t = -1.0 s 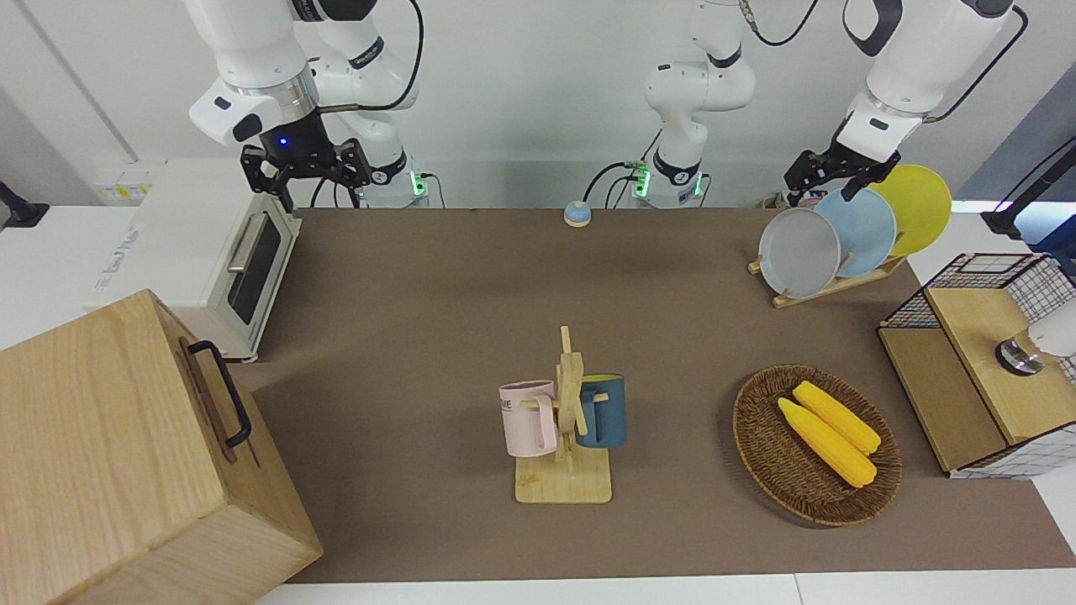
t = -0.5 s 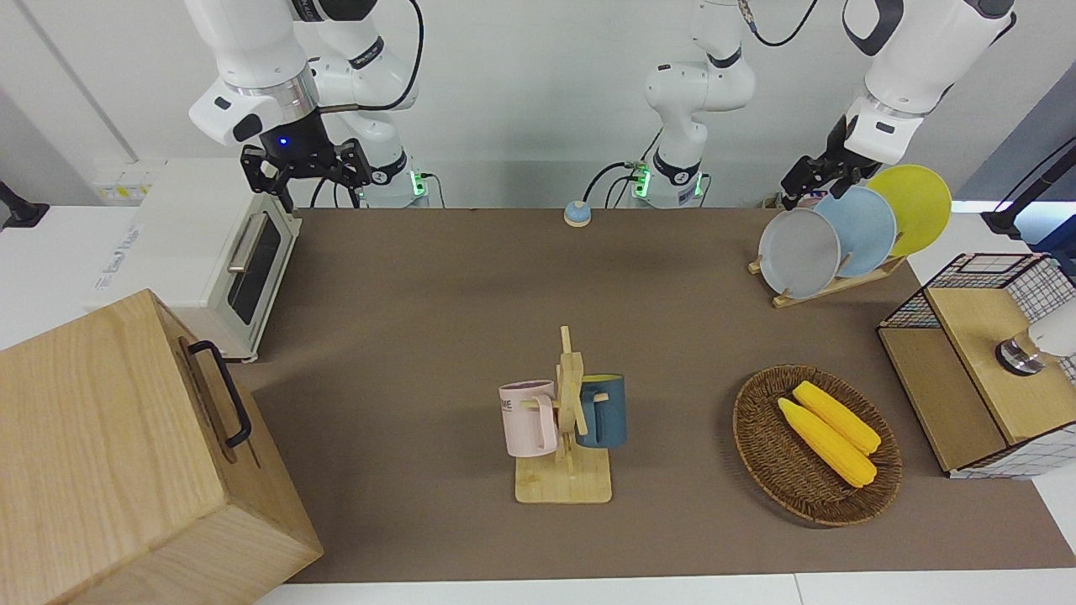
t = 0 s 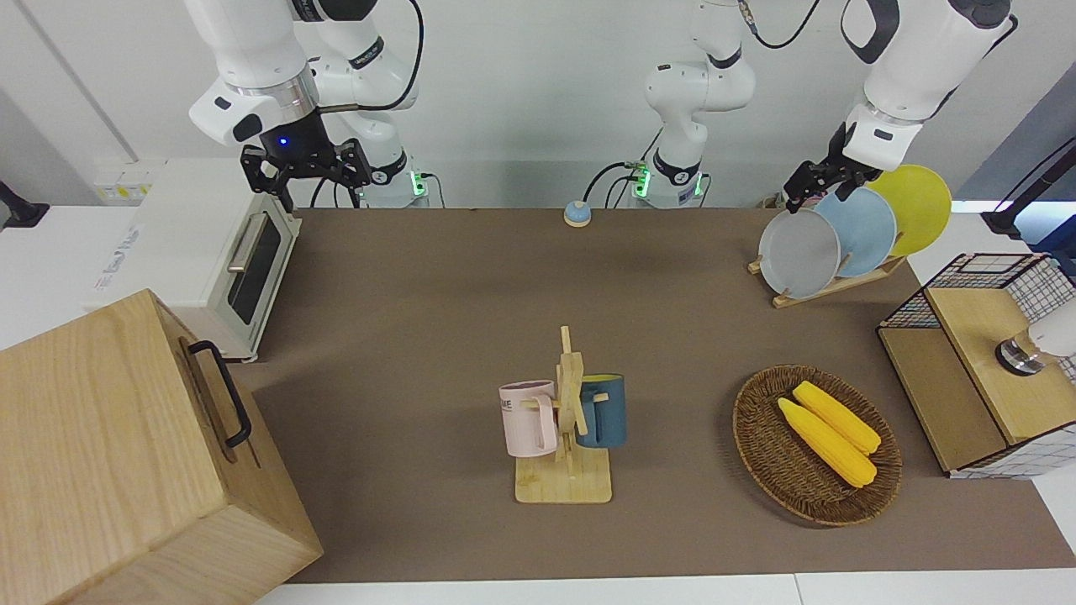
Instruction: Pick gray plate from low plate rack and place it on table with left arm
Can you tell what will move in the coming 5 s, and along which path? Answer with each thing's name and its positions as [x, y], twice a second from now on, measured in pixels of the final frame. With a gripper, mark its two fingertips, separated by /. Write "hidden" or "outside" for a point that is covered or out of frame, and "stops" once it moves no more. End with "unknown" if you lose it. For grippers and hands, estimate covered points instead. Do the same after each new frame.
gray plate: [799, 252] [799, 252] [799, 252] [799, 252] [799, 251] [800, 251] [806, 248] [810, 239] [763, 247] [721, 285] [696, 306]
robot's left gripper: [794, 210]/[840, 197] [808, 226]/[856, 210] [806, 231]/[853, 215] [811, 230]/[855, 215] [819, 231]/[833, 227] [825, 230]/[829, 228] [831, 226]/[836, 225] [838, 212]/[843, 210] [789, 225]/[793, 224] [749, 267]/[753, 267] [725, 283]/[729, 283]

